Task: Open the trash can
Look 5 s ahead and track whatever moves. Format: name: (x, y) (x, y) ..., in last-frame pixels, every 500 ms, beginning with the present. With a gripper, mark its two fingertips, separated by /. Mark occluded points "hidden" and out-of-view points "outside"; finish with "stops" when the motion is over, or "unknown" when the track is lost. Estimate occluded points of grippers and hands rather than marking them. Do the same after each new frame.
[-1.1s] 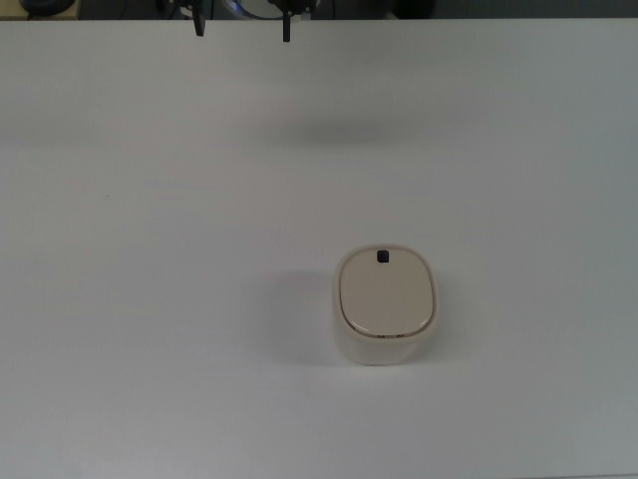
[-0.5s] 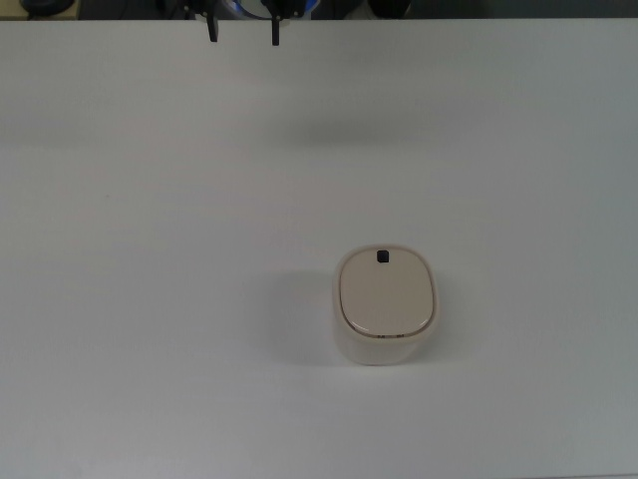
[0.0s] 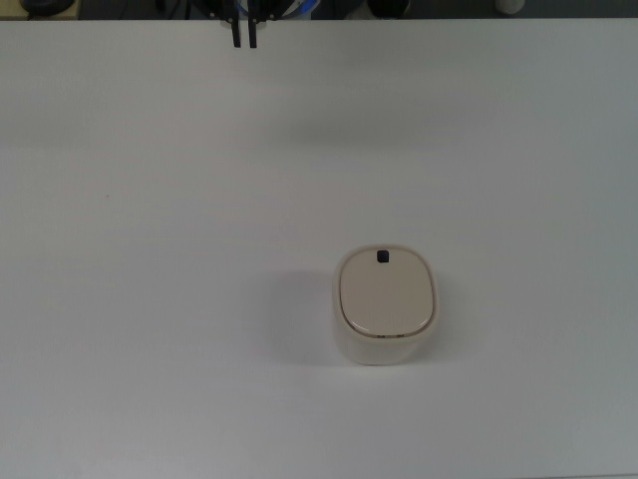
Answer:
beige trash can lid: (387, 292) (387, 292) (387, 292) (387, 292) (387, 292) (387, 292) (387, 293) (390, 300) (396, 311) stops
gripper: (238, 42)/(252, 43) (249, 51)/(253, 51) (300, 155)/(304, 155) (352, 235)/(356, 235) (384, 266)/(389, 266) (396, 268)/(400, 267) (395, 269)/(400, 268) (397, 248)/(402, 247) (388, 156)/(394, 155) (273, 89)/(282, 88) (213, 51)/(240, 49)

